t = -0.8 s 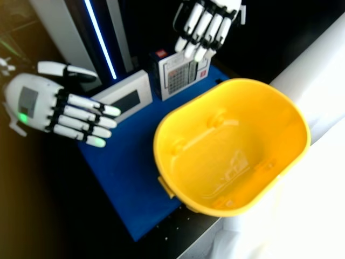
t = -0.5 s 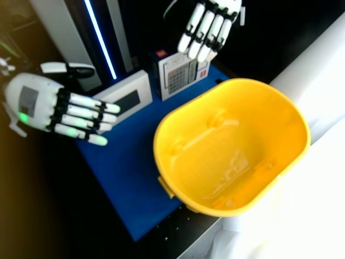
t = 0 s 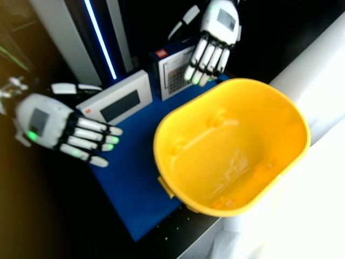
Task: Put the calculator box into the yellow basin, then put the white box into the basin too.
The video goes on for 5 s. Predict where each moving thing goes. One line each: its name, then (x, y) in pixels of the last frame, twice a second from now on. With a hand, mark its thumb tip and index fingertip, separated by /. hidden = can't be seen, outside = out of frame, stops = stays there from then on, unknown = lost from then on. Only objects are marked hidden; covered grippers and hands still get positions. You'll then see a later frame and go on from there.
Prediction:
calculator box: (182, 70) (183, 69) (189, 53) (197, 45) (211, 69) (225, 93) (238, 114) (239, 140) (239, 146) stops
white box: (118, 101) (120, 99) (121, 94) (122, 91) (123, 92) (124, 92) (126, 90) (130, 67) (128, 54) (117, 44) (107, 33)
left robot hand: (101, 90)/(122, 132) (98, 100)/(126, 125) (96, 97)/(124, 117) (95, 95)/(122, 111) (96, 96)/(123, 112) (98, 97)/(124, 112) (100, 96)/(127, 110) (103, 77)/(134, 88) (99, 63)/(132, 74) (87, 50)/(122, 64) (75, 38)/(113, 53)
right robot hand: (169, 39)/(187, 79) (168, 44)/(184, 86) (182, 30)/(192, 61) (196, 23)/(202, 45) (212, 43)/(219, 67) (228, 62)/(235, 89) (240, 79)/(250, 111) (240, 101)/(284, 138) (237, 79)/(303, 110) outside outside

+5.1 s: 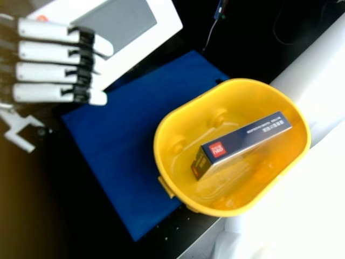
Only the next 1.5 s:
white box: (105, 31) (150, 40) (196, 53) (222, 65)
left robot hand: (73, 35)/(112, 51) (118, 48)/(159, 62) (168, 64)/(208, 76) (201, 77)/(239, 88)

